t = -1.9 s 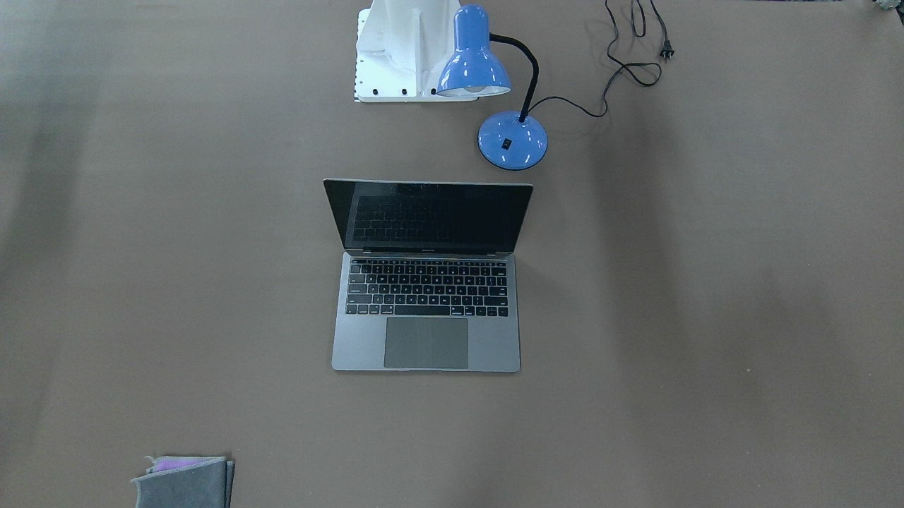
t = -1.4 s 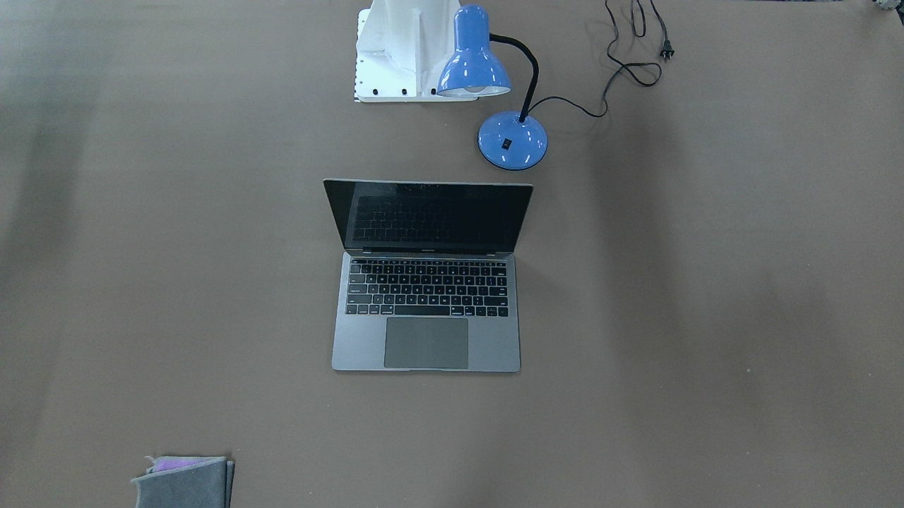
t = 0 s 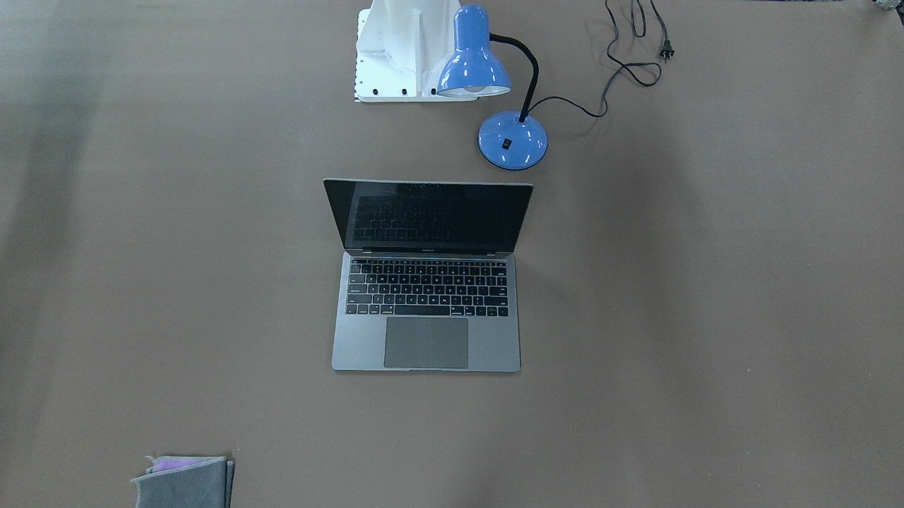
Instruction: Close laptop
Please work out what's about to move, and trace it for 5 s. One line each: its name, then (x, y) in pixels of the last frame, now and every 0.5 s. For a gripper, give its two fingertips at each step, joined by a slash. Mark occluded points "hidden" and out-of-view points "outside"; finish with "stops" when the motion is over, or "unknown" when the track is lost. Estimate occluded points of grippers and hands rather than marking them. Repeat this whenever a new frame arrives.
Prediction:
robot's left gripper: outside outside (870, 240)/(810, 213) (719, 227)/(674, 197) (633, 199)/(608, 178) (550, 160)/(550, 160) (510, 148)/(510, 148) (499, 155)/(499, 155) (499, 163)/(499, 163) (505, 182)/(505, 182) (509, 196)/(509, 196)
robot's right gripper: outside outside outside (85, 174)/(51, 189) (186, 157)/(179, 160) (257, 150)/(257, 150) (315, 151)/(315, 151) (335, 156)/(335, 156) (344, 166)/(344, 166) (346, 170)/(346, 170) (346, 184)/(346, 184)

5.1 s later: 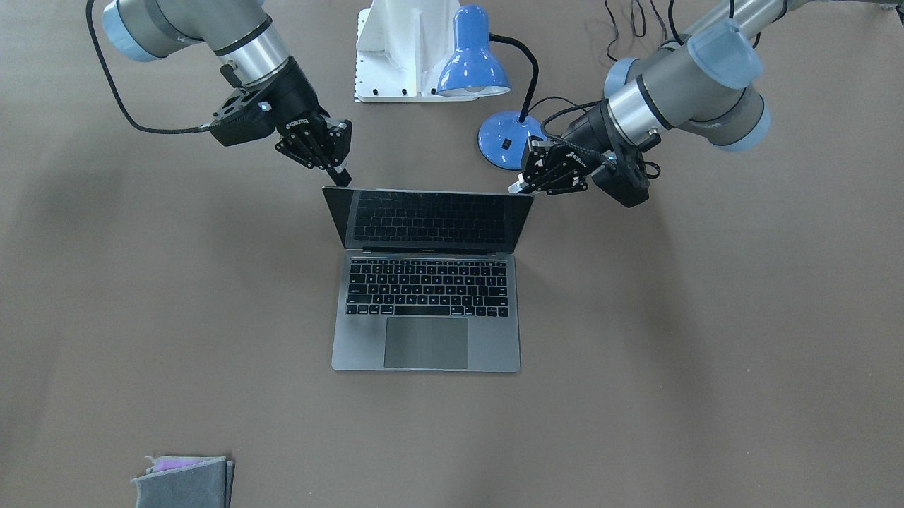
grey laptop: (428, 278) (427, 290) (427, 302) (427, 306) stops
robot's left gripper: (509, 201)/(509, 201) (512, 218)/(512, 218) (516, 244)/(516, 244) (519, 273)/(519, 273) (522, 298)/(522, 298) (521, 316)/(521, 316) (510, 320)/(510, 320) (511, 314)/(511, 314) (578, 289)/(570, 287) (775, 274)/(729, 260) outside/(881, 222)
robot's right gripper: (345, 189)/(345, 189) (339, 213)/(339, 213) (334, 240)/(334, 240) (334, 257)/(334, 257) (334, 279)/(334, 279) (331, 299)/(331, 299) (333, 306)/(333, 306) (328, 301)/(328, 301) (247, 292)/(239, 291) (82, 261)/(28, 260) outside

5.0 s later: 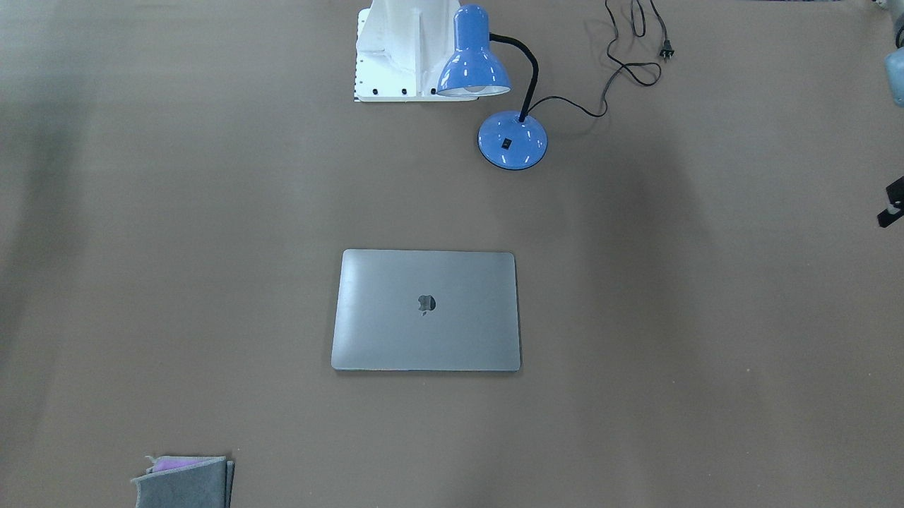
robot's left gripper: outside/(883, 221) outside outside stops

